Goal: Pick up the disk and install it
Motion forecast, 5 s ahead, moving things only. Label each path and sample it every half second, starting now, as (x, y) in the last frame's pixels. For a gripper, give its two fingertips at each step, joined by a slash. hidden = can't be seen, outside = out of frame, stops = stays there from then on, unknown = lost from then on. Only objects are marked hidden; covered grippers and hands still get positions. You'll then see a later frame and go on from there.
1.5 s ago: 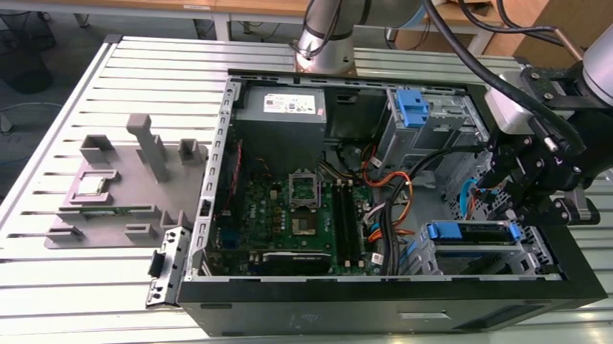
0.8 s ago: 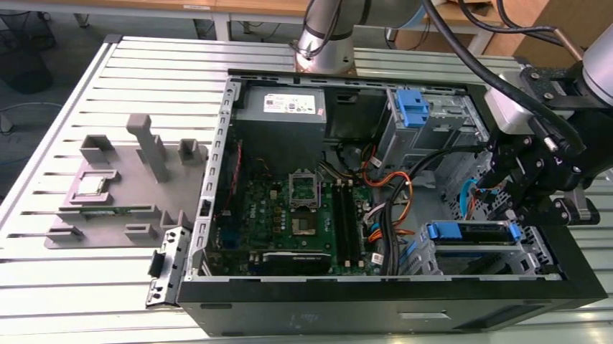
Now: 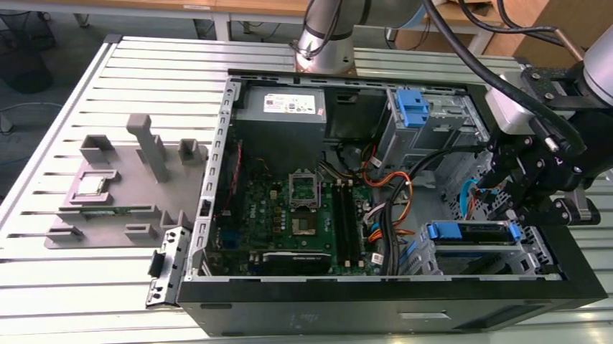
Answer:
gripper: (485, 187)/(496, 216) (485, 187)/(496, 215) (487, 193)/(493, 210) (487, 196)/(492, 208) stops

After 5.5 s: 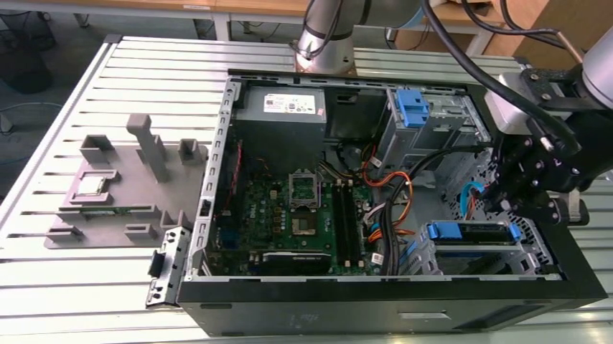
gripper: (488, 197)/(492, 208) (488, 199)/(491, 209) (489, 203)/(492, 213) (491, 210)/(494, 220) (491, 213)/(494, 223) (491, 213)/(494, 223) (491, 213)/(494, 223) (492, 216)/(493, 220) (492, 216)/(493, 220) (488, 216)/(490, 221) (485, 217)/(486, 221)

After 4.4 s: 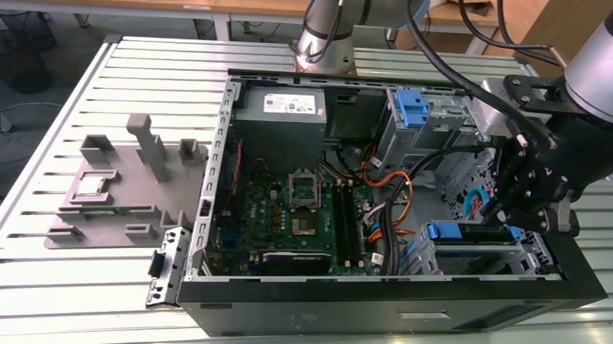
gripper: (489, 216)/(490, 220) (485, 217)/(487, 221) (485, 218)/(486, 222) (485, 218)/(486, 222) (482, 218)/(484, 222) (483, 218)/(484, 223) (481, 219)/(482, 223) stops

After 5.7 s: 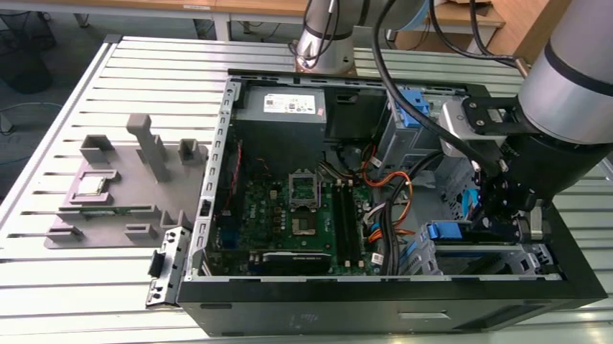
gripper: (477, 221)/(479, 225) (476, 218)/(479, 228) (480, 215)/(483, 225) (482, 213)/(485, 224) (474, 215)/(477, 225) (471, 215)/(474, 225) (470, 210)/(473, 220) stops

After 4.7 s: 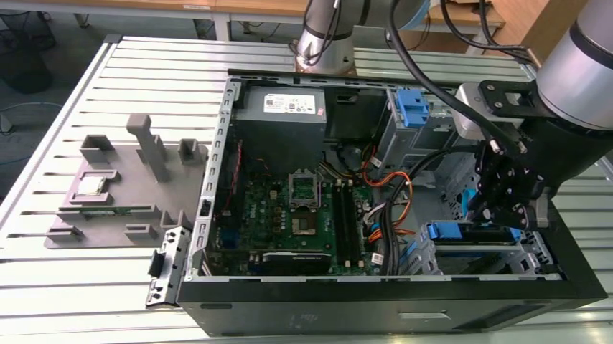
gripper: (475, 209)/(477, 218) (474, 209)/(477, 219) (473, 209)/(476, 219) (473, 209)/(476, 219) (473, 210)/(476, 219) (474, 208)/(477, 218) (478, 204)/(481, 214) (481, 201)/(484, 211) (489, 201)/(493, 211) (494, 199)/(497, 209) (495, 197)/(498, 207)

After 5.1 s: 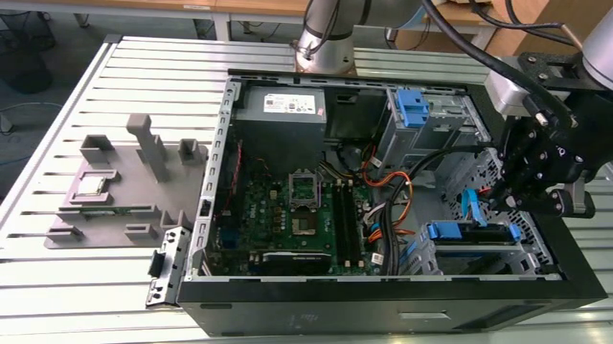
gripper: (495, 197)/(498, 207) (491, 197)/(495, 207) (496, 197)/(499, 207) (498, 197)/(501, 207) (498, 197)/(502, 207) (500, 195)/(503, 205) (501, 194)/(504, 204) (498, 189)/(501, 199) (495, 183)/(498, 193) (497, 182)/(500, 191) (502, 181)/(506, 190)

